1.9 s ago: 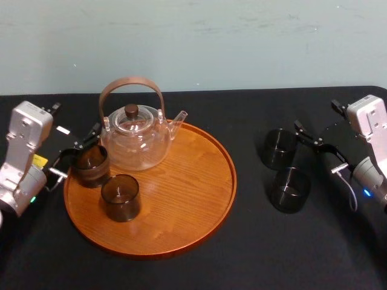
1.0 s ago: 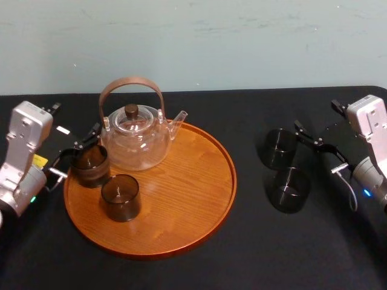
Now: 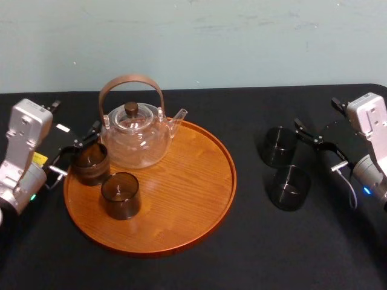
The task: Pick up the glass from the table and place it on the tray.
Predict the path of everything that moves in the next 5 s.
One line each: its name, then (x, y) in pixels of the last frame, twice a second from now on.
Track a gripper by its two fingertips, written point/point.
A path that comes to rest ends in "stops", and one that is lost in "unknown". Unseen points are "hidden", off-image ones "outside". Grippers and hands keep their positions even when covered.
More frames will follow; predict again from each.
robot's right gripper: (298, 117)/(333, 99) (305, 122)/(341, 103) (317, 158)/(354, 135) (307, 194)/(342, 169) (301, 203)/(333, 181) (293, 197)/(323, 175) (286, 193)/(315, 171) (276, 191)/(304, 171) (270, 190)/(298, 170) stops

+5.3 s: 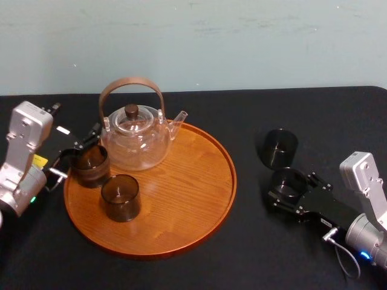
smoky glass cup: (288, 189) (272, 187) (240, 187) (213, 189) (198, 191) (190, 192) (187, 194) (186, 198) stops
robot's right gripper: (271, 189)/(296, 170) (258, 187)/(283, 166) (221, 194)/(244, 168) (194, 197)/(216, 168) (181, 196)/(203, 168) (171, 200)/(192, 172) (170, 200)/(192, 172) (171, 198)/(195, 168) (191, 164)/(218, 134) (263, 153)/(294, 129) (314, 155)/(349, 135)

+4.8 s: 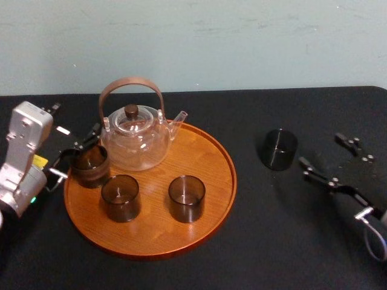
smoky glass cup: (279, 149) (279, 149) (279, 149) (278, 147) (275, 146) (275, 145) (274, 145) (274, 145) (274, 145) (274, 144) (273, 131)
robot's right gripper: (301, 153)/(335, 132) (309, 163)/(341, 145) (284, 160)/(314, 143) (268, 150)/(297, 134) (262, 148)/(290, 131) (257, 142)/(284, 127) (256, 141)/(284, 126) (256, 141)/(284, 126) (257, 141)/(284, 127) (257, 141)/(283, 127) (257, 127)/(282, 112)

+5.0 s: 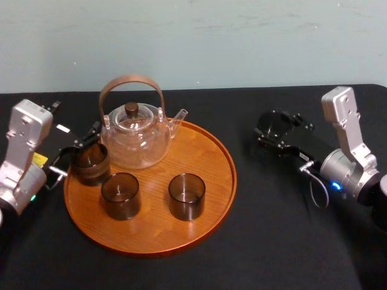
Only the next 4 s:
smoky glass cup: (273, 131) (250, 122) (226, 135) (208, 146) (205, 152) stops
robot's right gripper: (257, 127)/(282, 112) (234, 116)/(259, 98) (199, 133)/(222, 113) (191, 144)/(213, 125) (189, 144)/(212, 124) (190, 139)/(215, 117) (218, 105)/(245, 84) (276, 101)/(306, 86) (282, 119)/(313, 104)

